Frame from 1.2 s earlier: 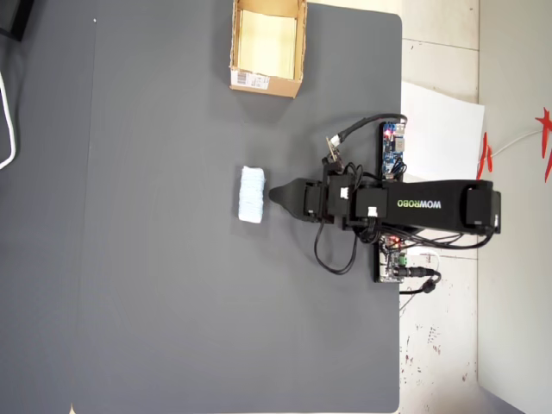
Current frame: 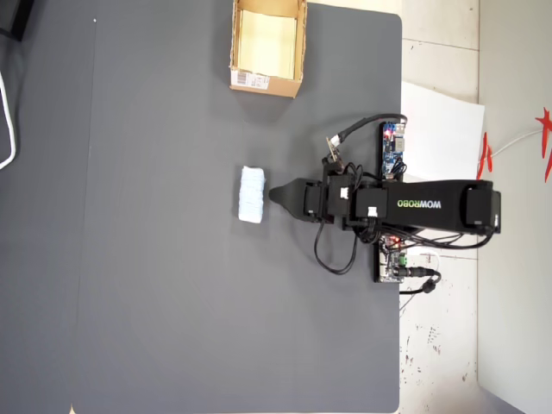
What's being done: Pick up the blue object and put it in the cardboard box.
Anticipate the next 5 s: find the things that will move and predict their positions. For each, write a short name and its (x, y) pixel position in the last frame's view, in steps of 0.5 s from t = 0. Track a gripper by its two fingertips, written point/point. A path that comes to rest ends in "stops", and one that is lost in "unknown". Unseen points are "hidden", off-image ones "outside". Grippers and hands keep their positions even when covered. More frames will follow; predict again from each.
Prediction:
light blue yarn bundle: (252, 195) (252, 195) (252, 195) (251, 194) (252, 193) (254, 177) (261, 132) (268, 81) (278, 40) (274, 26) (265, 31)
gripper: (272, 198)/(264, 196) (271, 199)/(263, 197) (264, 202)/(253, 202) (249, 204)/(232, 204) (235, 198)/(222, 197) (231, 182)/(221, 179) (241, 149)/(236, 144) (252, 84)/(252, 77) (264, 21)/(264, 7) (263, 29)/(262, 10) (244, 128)/(242, 117)

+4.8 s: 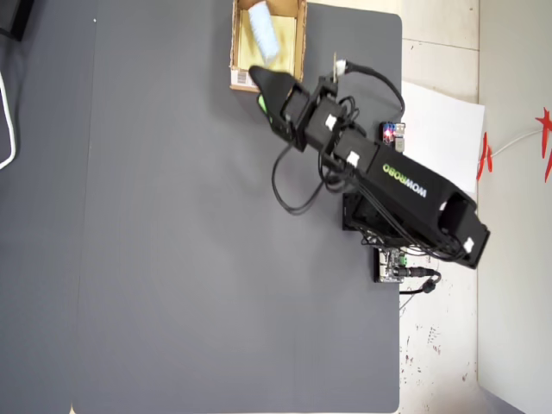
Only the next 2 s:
gripper: (245, 80)/(244, 64) (248, 177)/(246, 170) (263, 203)/(259, 199) (271, 206)/(264, 202) (271, 205)/(264, 202)

